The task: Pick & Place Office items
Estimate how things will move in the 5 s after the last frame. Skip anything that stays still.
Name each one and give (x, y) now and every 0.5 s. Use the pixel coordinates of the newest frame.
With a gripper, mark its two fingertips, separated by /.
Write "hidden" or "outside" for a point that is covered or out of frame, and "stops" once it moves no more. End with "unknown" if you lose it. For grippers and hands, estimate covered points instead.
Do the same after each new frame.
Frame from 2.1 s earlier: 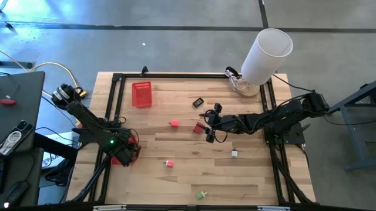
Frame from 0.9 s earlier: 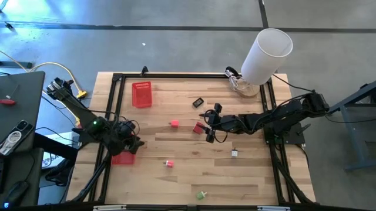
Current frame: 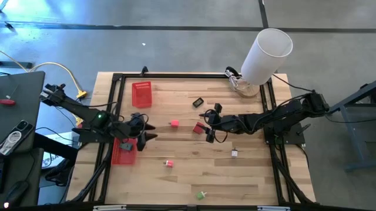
robot's left gripper: (156, 128)/(158, 135) (158, 123)/(160, 130) (159, 122)/(162, 129) (164, 121)/(167, 128) (165, 117)/(168, 124) (165, 117)/(168, 124) (165, 116)/(168, 123) (165, 116)/(168, 123) (166, 113)/(168, 121) (165, 106)/(168, 113) (166, 111)/(168, 118)
robot's right gripper: (196, 124)/(199, 116) (197, 127)/(199, 119) (198, 131)/(201, 123) (203, 147)/(204, 139) (215, 152)/(216, 144) (224, 158)/(227, 150) (234, 164)/(240, 159) (238, 161)/(245, 157) (239, 162)/(247, 159) (238, 166)/(245, 163) (235, 166)/(244, 165)

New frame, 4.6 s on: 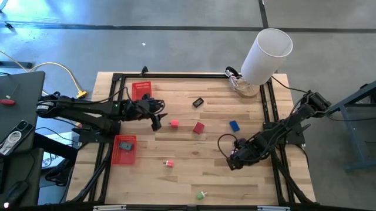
robot's left gripper: (165, 106)/(168, 113) (166, 112)/(169, 119) stops
robot's right gripper: (238, 167)/(246, 165) (234, 164)/(242, 163) (234, 159)/(242, 158) (233, 153)/(242, 153) stops

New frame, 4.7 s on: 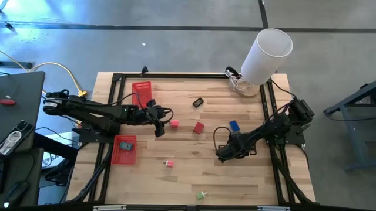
small black and white block: hidden hidden hidden hidden hidden hidden hidden hidden (205, 134) (201, 134) (196, 133)
robot's left gripper: (168, 113)/(170, 120) (168, 113)/(170, 120) (168, 113)/(170, 120) (168, 113)/(170, 120) (168, 113)/(170, 120) (171, 118)/(173, 125) (174, 124)/(174, 131) (177, 126)/(177, 133) (183, 127)/(182, 135) (190, 134)/(188, 142) (191, 132)/(189, 141)
robot's right gripper: (232, 152)/(240, 151) (232, 152)/(240, 151) (231, 153)/(239, 153) (232, 154)/(238, 153) (233, 153)/(237, 152) (229, 146)/(233, 145) (220, 139)/(224, 137) (208, 135)/(212, 132) (203, 133)/(206, 129) (196, 135)/(199, 130) (189, 137)/(191, 132)

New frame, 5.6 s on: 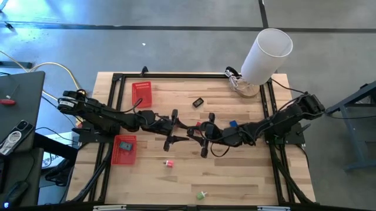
small black and white block: (190, 132) (190, 131) (189, 130) (189, 130) (189, 130) (189, 130) (190, 130) (189, 131) (185, 126) (180, 120) (180, 117)
robot's left gripper: (192, 129)/(190, 138) (192, 127)/(191, 136) (194, 126)/(193, 135) (193, 125)/(192, 134) (193, 127)/(193, 134) (193, 128)/(193, 134) (193, 129)/(193, 135) (193, 130)/(193, 135) (187, 123)/(189, 128) (178, 115)/(182, 120) (181, 114)/(185, 118)
robot's right gripper: (188, 134)/(189, 129) (186, 132)/(188, 127) (186, 132)/(188, 127) (186, 132)/(188, 127) (186, 133)/(188, 127) (186, 133)/(188, 127) (187, 135)/(189, 128) (188, 136)/(193, 122) (193, 147)/(197, 132) (195, 146)/(199, 131) (187, 127)/(195, 113)

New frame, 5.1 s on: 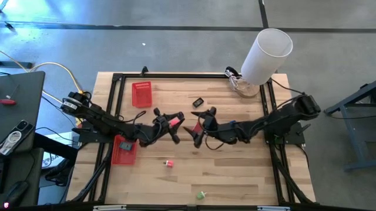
small black and white block: (180, 117) (181, 118) (182, 118) (182, 118) (183, 119) (183, 119) (183, 120) (183, 120) (184, 121) (187, 121) (198, 121)
robot's left gripper: (181, 113)/(185, 118) (182, 114)/(185, 119) (183, 116)/(186, 121) (183, 116)/(186, 121) (183, 115)/(186, 121) (183, 116)/(186, 121) (183, 117)/(187, 122) (184, 117)/(188, 125) (182, 116)/(187, 125) (182, 118)/(186, 127) (182, 119)/(186, 128)
robot's right gripper: (184, 127)/(191, 114) (178, 128)/(185, 114) (178, 121)/(186, 108) (178, 119)/(185, 107) (179, 118)/(182, 113) (179, 120)/(182, 114) (179, 121)/(182, 115) (180, 122)/(182, 117) (181, 122)/(183, 117) (184, 123)/(187, 117) (193, 122)/(197, 117)

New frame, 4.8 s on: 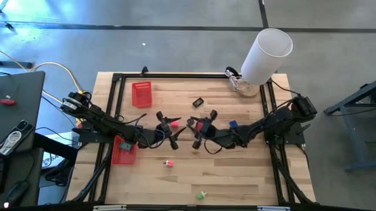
small black and white block: (190, 122) (209, 120) (216, 124) (207, 131) (196, 139) (190, 141) (188, 140) stops
robot's left gripper: (182, 118)/(186, 127) (182, 119)/(186, 128) (182, 118)/(186, 127) (182, 119)/(186, 127) (182, 125)/(185, 134) (181, 139)/(182, 146) (183, 136)/(184, 145) (183, 134)/(185, 143) (185, 135)/(187, 145) (188, 135)/(189, 145) (191, 137)/(191, 146)
robot's right gripper: (187, 123)/(190, 118) (206, 120)/(210, 116) (216, 123)/(220, 119) (205, 132)/(209, 128) (193, 141)/(195, 136) (187, 144)/(189, 139) (185, 144)/(187, 139) (185, 143)/(187, 137) (183, 138)/(185, 133) (182, 140)/(184, 135) (182, 142)/(184, 136)

